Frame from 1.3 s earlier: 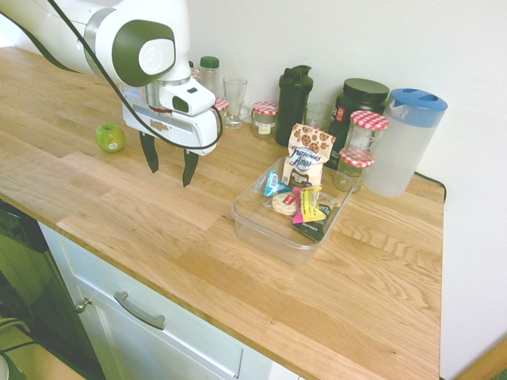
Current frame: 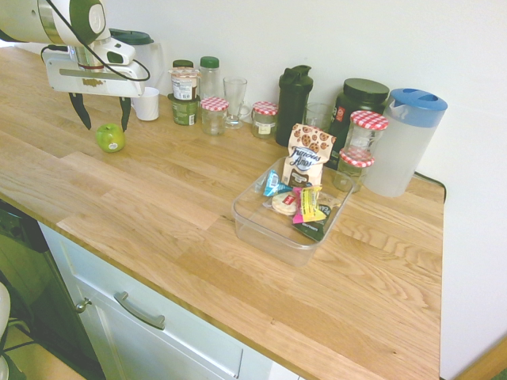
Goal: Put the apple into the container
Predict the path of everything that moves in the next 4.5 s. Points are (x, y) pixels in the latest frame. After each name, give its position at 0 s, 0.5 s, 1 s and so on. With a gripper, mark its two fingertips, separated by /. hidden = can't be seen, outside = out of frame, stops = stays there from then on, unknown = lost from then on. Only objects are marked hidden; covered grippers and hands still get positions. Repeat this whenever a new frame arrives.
green apple: (110, 138) (111, 132) (112, 127) (135, 120) (201, 111) (258, 146) (281, 176) (275, 200) (270, 211) (269, 214)
robot gripper: (89, 129)/(124, 131) (93, 130)/(126, 131) (98, 130)/(128, 132) (122, 128)/(152, 130) (186, 118)/(218, 124) (240, 152)/(274, 164) (265, 182)/(297, 195) (259, 203)/(289, 216) (255, 212)/(284, 227) (258, 199)/(291, 217)

